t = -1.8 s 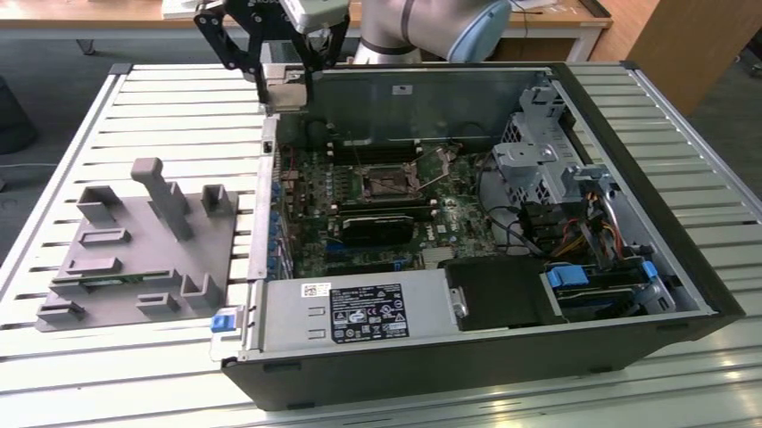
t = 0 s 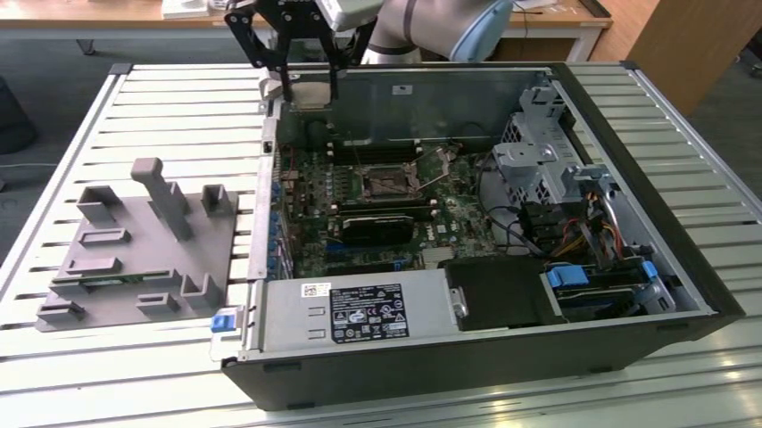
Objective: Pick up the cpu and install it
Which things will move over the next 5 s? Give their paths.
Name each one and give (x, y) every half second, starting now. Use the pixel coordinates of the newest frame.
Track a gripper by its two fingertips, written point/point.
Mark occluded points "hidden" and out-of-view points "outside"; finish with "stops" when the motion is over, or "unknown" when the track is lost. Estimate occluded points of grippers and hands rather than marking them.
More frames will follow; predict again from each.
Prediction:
silver CPU chip: (311, 95) (317, 94) (324, 94) (333, 93) (343, 92) (353, 90) (363, 88) (374, 85) (383, 83) (389, 80) (394, 78)
gripper: (331, 105)/(293, 107) (337, 105)/(298, 106) (344, 104)/(305, 105) (351, 103)/(313, 104) (362, 101)/(325, 103) (372, 100)/(335, 101) (381, 98)/(345, 99) (391, 96)/(355, 97) (399, 92)/(364, 94) (405, 89)/(370, 91) (409, 86)/(374, 88)

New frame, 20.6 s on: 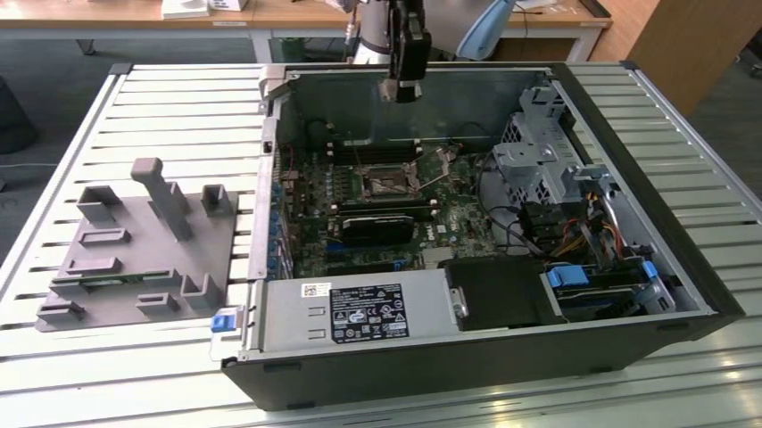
silver CPU chip: (398, 90) (398, 93) (398, 95) (398, 97) (398, 99) (398, 101) (398, 103) (398, 104) (397, 108) (396, 113) (396, 118)
gripper: (404, 110)/(398, 89) (404, 113)/(397, 93) (404, 116)/(397, 95) (404, 117)/(396, 97) (403, 118)/(396, 98) (403, 120)/(396, 99) (403, 121)/(396, 101) (403, 123)/(396, 102) (403, 126)/(395, 106) (402, 132)/(395, 111) (401, 136)/(394, 116)

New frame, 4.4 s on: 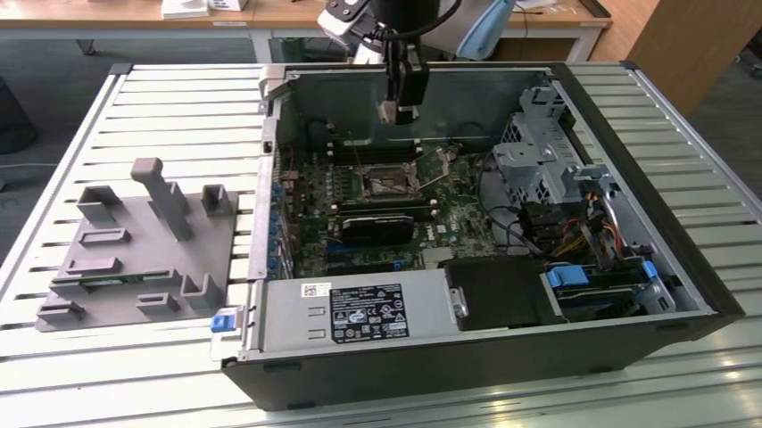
silver CPU chip: (396, 112) (396, 117) (395, 122) (394, 127) (394, 132) (393, 137) (392, 139) (392, 142) (391, 146) (391, 150) (391, 153)
gripper: (402, 131)/(395, 110) (401, 136)/(394, 115) (400, 140)/(394, 119) (399, 144)/(393, 124) (399, 149)/(393, 129) (398, 154)/(392, 134) (397, 157)/(392, 137) (397, 160)/(391, 139) (397, 164)/(391, 144) (396, 168)/(390, 148) (395, 173)/(390, 153)

